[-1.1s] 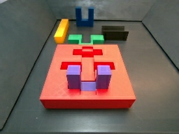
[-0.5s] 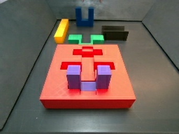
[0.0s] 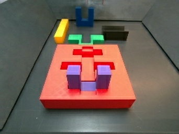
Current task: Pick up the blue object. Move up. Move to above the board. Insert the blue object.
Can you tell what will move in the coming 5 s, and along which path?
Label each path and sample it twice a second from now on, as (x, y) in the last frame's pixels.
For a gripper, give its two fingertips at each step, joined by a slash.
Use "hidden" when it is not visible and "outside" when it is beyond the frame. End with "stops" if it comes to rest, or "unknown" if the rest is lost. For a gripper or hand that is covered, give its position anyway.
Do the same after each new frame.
blue U-shaped block: (85, 17) (85, 17) (85, 17) (85, 17) (85, 17) (87, 17) (86, 17) (86, 17) (87, 14) hidden hidden
gripper: (103, 4)/(87, 4) (102, 6)/(87, 5) (101, 9)/(86, 9) (100, 14)/(86, 14) (100, 16)/(86, 15) (96, 15)/(90, 15) (95, 16)/(89, 15) (96, 16)/(90, 16) (97, 12)/(90, 11) outside outside

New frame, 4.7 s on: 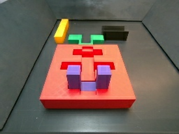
blue U-shaped block: hidden hidden hidden hidden hidden (76, 4) (89, 17) (95, 32) (89, 39) (88, 40) (87, 42)
gripper: outside outside outside outside outside outside (110, 12)/(95, 12) (113, 30)/(101, 30) (106, 38)/(95, 38) (105, 39)/(93, 38) (103, 38)/(92, 38)

